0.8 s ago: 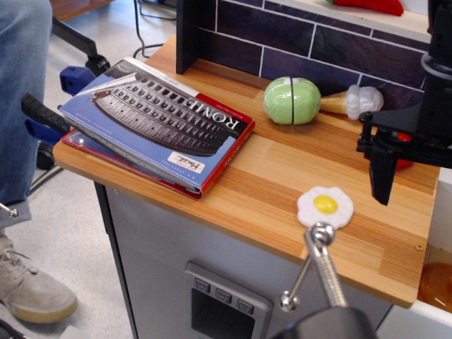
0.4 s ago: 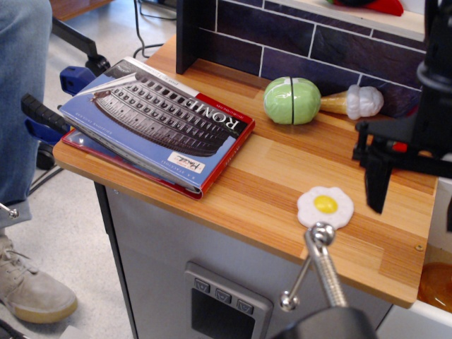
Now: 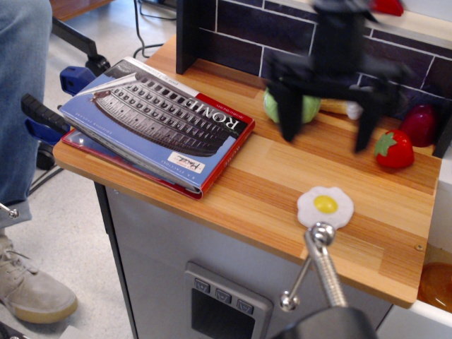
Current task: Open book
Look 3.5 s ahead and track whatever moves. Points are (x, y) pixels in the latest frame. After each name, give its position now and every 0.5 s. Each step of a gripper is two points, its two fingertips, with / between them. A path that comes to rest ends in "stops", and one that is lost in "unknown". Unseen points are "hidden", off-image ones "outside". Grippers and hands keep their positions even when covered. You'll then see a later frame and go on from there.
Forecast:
blue and red Rome book: (157, 126) (157, 126) (157, 126) (157, 125) (157, 124) (158, 122) (167, 125) (177, 127)
black robot gripper: (289, 139)/(360, 151) (204, 116)/(264, 125) (119, 92)/(168, 100) (52, 75)/(94, 81) (58, 83)/(102, 91) (64, 92)/(111, 102) (156, 85)/(210, 89) (246, 78)/(307, 75)

